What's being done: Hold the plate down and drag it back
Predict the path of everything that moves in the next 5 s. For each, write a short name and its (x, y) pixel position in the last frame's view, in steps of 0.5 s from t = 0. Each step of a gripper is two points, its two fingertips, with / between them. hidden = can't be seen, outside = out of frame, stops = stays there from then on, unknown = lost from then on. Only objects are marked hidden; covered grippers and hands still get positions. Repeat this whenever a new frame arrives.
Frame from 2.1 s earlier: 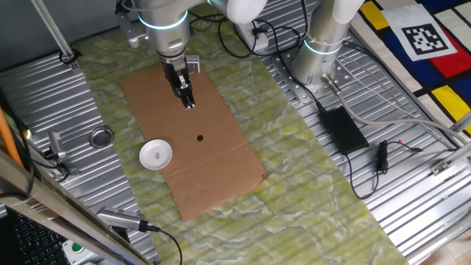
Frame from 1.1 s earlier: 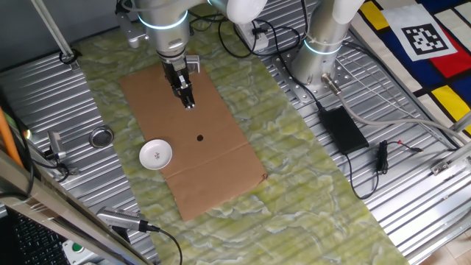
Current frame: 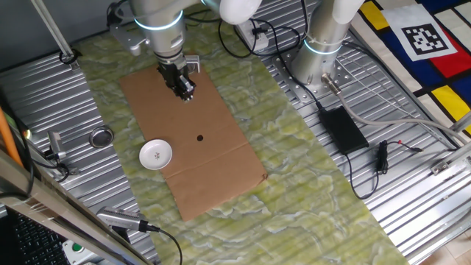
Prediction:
gripper: (187, 101)/(178, 94) (182, 94)/(182, 94) (180, 80)/(180, 80) (180, 70)/(180, 70) (180, 70)/(180, 70) (179, 70)/(179, 70) (180, 69)/(180, 69) (180, 68)/(180, 68) (180, 69)/(180, 69) stops

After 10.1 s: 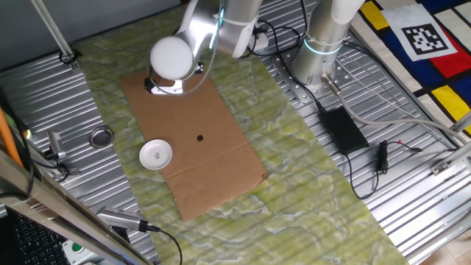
gripper: (187, 71)/(187, 71) (187, 72)/(187, 72) (188, 72)/(188, 72) (188, 72)/(188, 72) (188, 73)/(188, 73) (189, 74)/(189, 74) (189, 75)/(189, 75) (189, 77)/(189, 77) (189, 78)/(189, 78) (189, 78)/(189, 78) (190, 82)/(190, 82)

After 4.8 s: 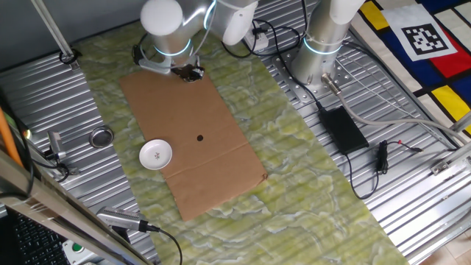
small round metal plate: (191, 74) (192, 78) (192, 81) (192, 84) (192, 86) stops
gripper: (190, 80)/(190, 80) (191, 84)/(191, 84) (192, 86)/(192, 86) (193, 88)/(193, 88) (194, 92)/(194, 92) (195, 93)/(195, 93) (195, 93)/(195, 93) (194, 91)/(194, 91) stops

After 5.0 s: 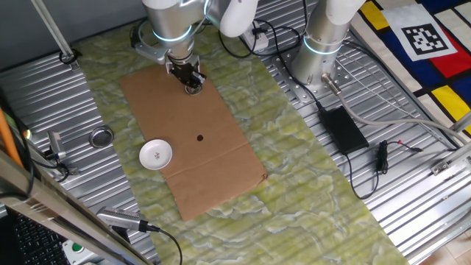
small round metal plate: (193, 88) (193, 88) (193, 88) (193, 88) (193, 89) (194, 90) (194, 92) (194, 96) stops
gripper: (193, 90)/(193, 90) (193, 90)/(193, 90) (194, 91)/(194, 91) (194, 92)/(194, 92) (194, 94)/(194, 94) (195, 95)/(195, 95) (194, 96)/(194, 96) (192, 101)/(192, 101) (191, 103)/(191, 103) (189, 107)/(189, 107) (187, 106)/(187, 106)

